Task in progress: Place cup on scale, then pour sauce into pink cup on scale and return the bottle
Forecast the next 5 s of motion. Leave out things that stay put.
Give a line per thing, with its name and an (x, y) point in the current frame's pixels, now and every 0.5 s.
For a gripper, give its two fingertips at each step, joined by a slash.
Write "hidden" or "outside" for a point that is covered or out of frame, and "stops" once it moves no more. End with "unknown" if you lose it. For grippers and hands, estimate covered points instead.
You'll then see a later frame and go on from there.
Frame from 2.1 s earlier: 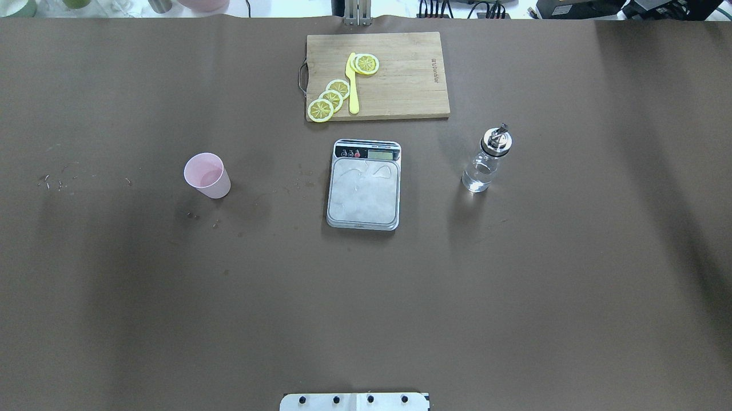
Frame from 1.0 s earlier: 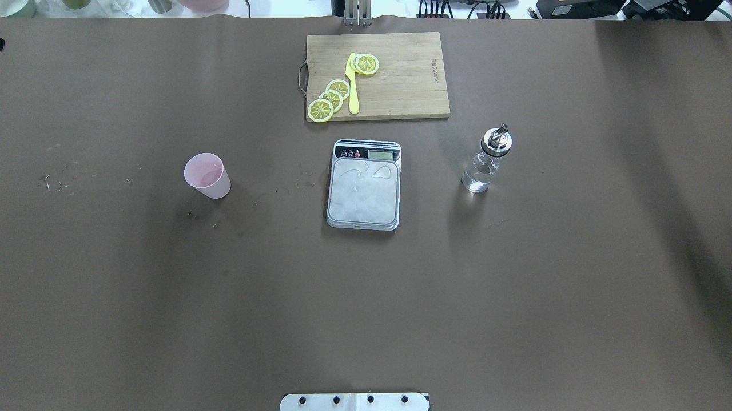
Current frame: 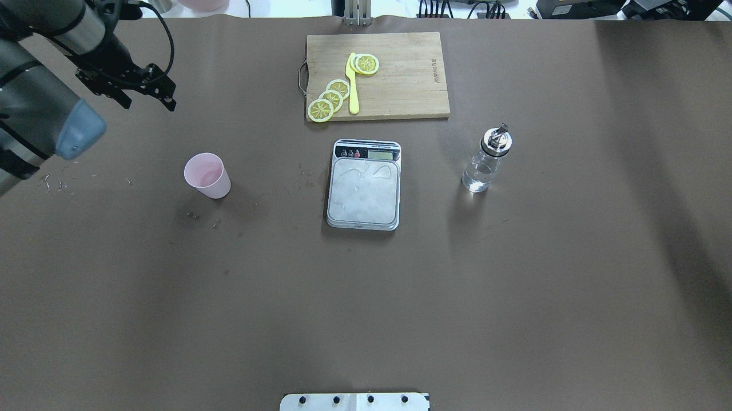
pink plastic cup: (207, 176) (207, 176) (207, 176) (207, 176) (207, 176) (213, 174) (219, 173) (229, 168) (260, 150) (299, 137) (330, 142)
robot's left gripper: (130, 105)/(171, 107) (163, 130)/(203, 132) (173, 152)/(213, 155) (169, 160)/(209, 164) (167, 165)/(205, 169) (175, 170)/(205, 173) (194, 177)/(198, 177) (213, 168)/(214, 168) (244, 151)/(245, 151) (281, 139)/(282, 139) (312, 145)/(314, 145)
robot's right gripper: outside outside outside (718, 138)/outside (692, 152)/(717, 125) (680, 157)/(703, 131) (666, 165)/(688, 139) (649, 169)/(672, 144) (601, 179)/(626, 155) (556, 175)/(584, 153) (520, 172)/(549, 150)

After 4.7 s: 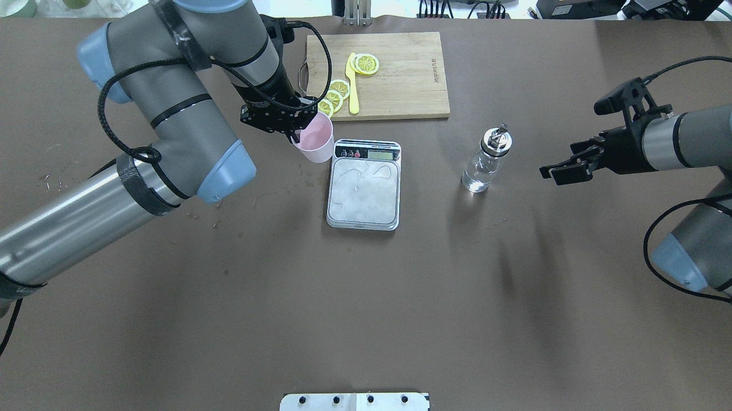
pink plastic cup: (313, 137) (337, 143) (352, 138) (354, 142) (356, 146) (358, 150) (359, 153) (360, 156) (360, 158) (362, 162) (363, 164)
robot's left gripper: (295, 139)/(296, 139) (319, 145)/(320, 145) (333, 141)/(334, 140) (337, 146)/(338, 146) (338, 148)/(340, 148) (340, 150)/(341, 150) (341, 152)/(342, 152) (342, 156)/(343, 156) (342, 158)/(343, 158) stops
robot's right gripper: (543, 173)/(571, 151) (510, 173)/(539, 152) (495, 173)/(526, 152) (491, 176)/(522, 155) (486, 178)/(517, 157) (481, 179)/(513, 158) (476, 178)/(508, 157) (475, 176)/(507, 155) (472, 173)/(504, 153) stops

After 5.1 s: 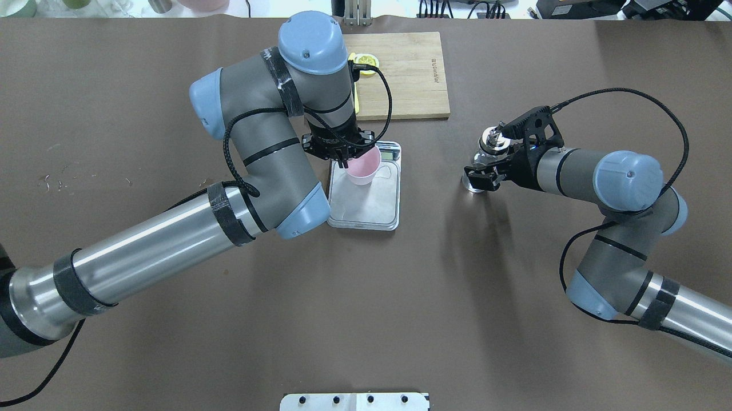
glass sauce bottle with metal spout: (485, 161) (484, 160) (483, 160) (481, 158) (480, 155) (479, 150) (475, 140) (471, 129) (467, 119) hidden hidden
robot's left gripper: (344, 164)/(345, 163) (344, 164)/(345, 164) (345, 166)/(346, 166) (339, 168)/(350, 167) (317, 164)/(358, 162) (270, 148)/(315, 148) (214, 132)/(259, 135) (159, 121)/(203, 128) (128, 119)/(172, 127) (121, 123)/(165, 131) (121, 124)/(165, 132)
robot's right gripper: (467, 170)/(498, 150) (464, 168)/(494, 149) (467, 165)/(489, 151) (466, 164)/(488, 151) (463, 161)/(486, 148) (462, 159)/(486, 145) (458, 152)/(484, 133) (460, 147)/(484, 124) (450, 130)/(472, 103) (443, 114)/(463, 84) (439, 107)/(456, 75)

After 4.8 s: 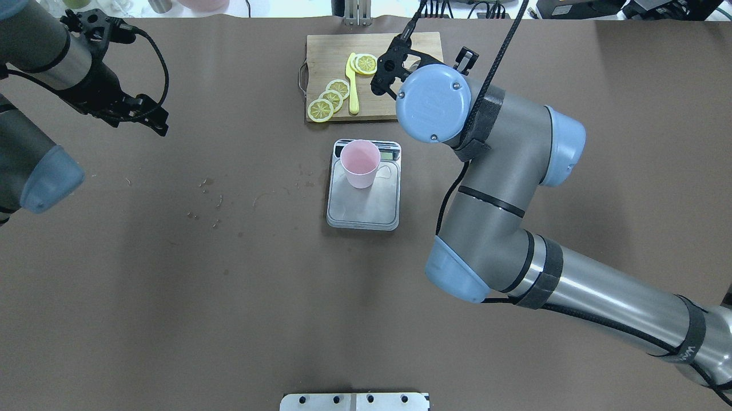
robot's left gripper: (121, 123)/(165, 132) (113, 129)/(157, 137) (66, 144)/(107, 151) outside/(38, 146) outside outside outside outside outside stops
robot's right gripper: (440, 107)/(458, 77) (439, 107)/(452, 75) (434, 112)/(444, 79) (430, 115)/(438, 83) (436, 106)/(439, 73) (438, 102)/(439, 69) (436, 101)/(436, 69) (434, 101)/(433, 69) stops

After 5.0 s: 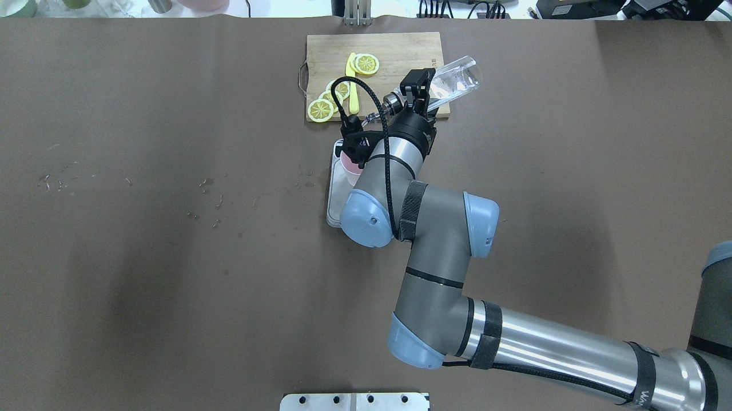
glass sauce bottle with metal spout: (433, 88) (435, 87) (436, 85) (436, 83) (437, 81) (467, 72) (506, 66) (543, 73) (564, 88) (587, 100) (611, 113)
robot's right gripper: (434, 102)/(430, 72) (436, 100)/(431, 71) (438, 100)/(433, 71) (431, 98)/(432, 68) (429, 97)/(437, 66) (448, 95)/(464, 67) (492, 76)/(512, 49) (527, 81)/(551, 60) (548, 97)/(574, 81) (574, 110)/(601, 96) (595, 123)/(620, 110)

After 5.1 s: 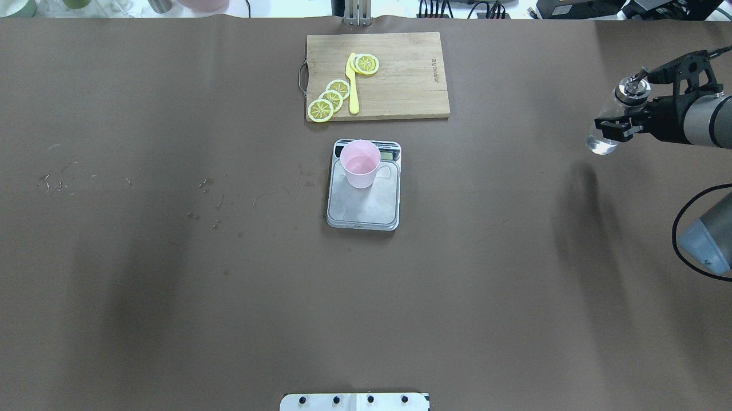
glass sauce bottle with metal spout: (615, 115) (606, 125) (600, 129) (596, 130) (591, 131) stops
robot's right gripper: (596, 123)/(622, 110) (592, 130)/(618, 117) (578, 138)/(602, 126) (573, 137)/(597, 125) (572, 137)/(596, 124) (570, 138)/(599, 123) (568, 138)/(602, 121) (573, 140)/(607, 123) (581, 145)/(616, 128) (597, 155)/(631, 138) (631, 171)/(665, 154)

